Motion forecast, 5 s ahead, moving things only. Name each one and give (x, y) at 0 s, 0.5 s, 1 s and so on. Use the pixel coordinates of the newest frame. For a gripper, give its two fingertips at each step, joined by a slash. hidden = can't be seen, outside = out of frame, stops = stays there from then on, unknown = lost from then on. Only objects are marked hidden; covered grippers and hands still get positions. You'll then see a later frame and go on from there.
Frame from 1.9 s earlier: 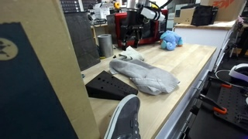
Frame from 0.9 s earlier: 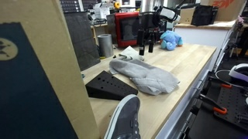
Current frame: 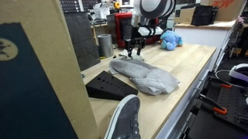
crumpled white cloth: (131, 55) (130, 55) (125, 56) (123, 55) (121, 54) stops
gripper: (138, 55)/(130, 56) (134, 59)/(131, 59) (129, 57)/(129, 58) (124, 52)/(123, 52) (126, 39)/(118, 40) (142, 37)/(131, 36) (154, 50)/(146, 52) (162, 62)/(158, 66) (168, 70)/(167, 75) (166, 74)/(162, 79) (161, 76)/(157, 81)

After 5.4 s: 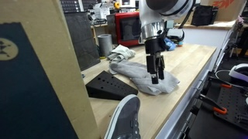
gripper: (161, 79)/(156, 84) (159, 81)/(153, 85) (158, 87)/(155, 90) (155, 88)/(155, 88) (155, 81)/(155, 81) (157, 61)/(157, 62) (167, 67)/(165, 69) (170, 74)/(166, 76) (166, 82)/(162, 85) (159, 84)/(154, 88) (155, 87)/(150, 90)

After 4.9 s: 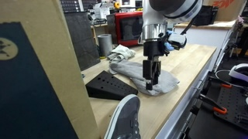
grey towel: (146, 77) (146, 77) (145, 76) (143, 73) (144, 67) (147, 63) (149, 63) (151, 65) (148, 80) stops
gripper: (155, 85)/(150, 89) (153, 89)/(151, 91) (150, 88)/(149, 88) (148, 71)/(148, 71) (151, 54)/(151, 54) (155, 49)/(155, 49) (158, 48)/(158, 48) (159, 52)/(158, 52) (160, 51)/(158, 51) (164, 51)/(159, 49) (170, 64)/(166, 65)

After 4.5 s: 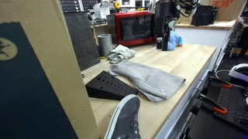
gripper: (164, 51)/(160, 50) (170, 65)/(166, 66) (169, 78)/(162, 81) (168, 84)/(159, 86) (165, 87)/(156, 89) (159, 85)/(152, 87) (160, 88)/(153, 90) (160, 89)/(153, 92) (160, 91)/(154, 94) (160, 92)/(154, 96) (159, 96)/(154, 99)

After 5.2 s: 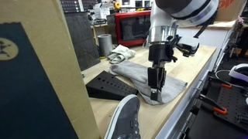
grey towel: (149, 81) (149, 81) (150, 80) (151, 77) (150, 72) (153, 69) (156, 68) (159, 68) stops
gripper: (158, 97)/(155, 100) (155, 97)/(155, 97) (151, 75)/(151, 75) (155, 56)/(154, 56) (163, 47)/(162, 47) (170, 44)/(170, 44) (177, 44)/(176, 44) (182, 47)/(181, 47) (182, 45)/(180, 45) (179, 34)/(169, 33) (168, 34)/(158, 33)

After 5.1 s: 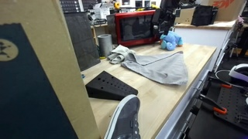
gripper: (165, 35)/(156, 34) (152, 42)/(145, 43) (137, 52)/(128, 54) (130, 55)/(120, 58) (131, 57)/(121, 60) (131, 59)/(122, 62) (130, 64)/(123, 67) (126, 66)/(124, 66) (127, 63)/(124, 65) (126, 65)/(126, 65) (122, 69)/(122, 69)

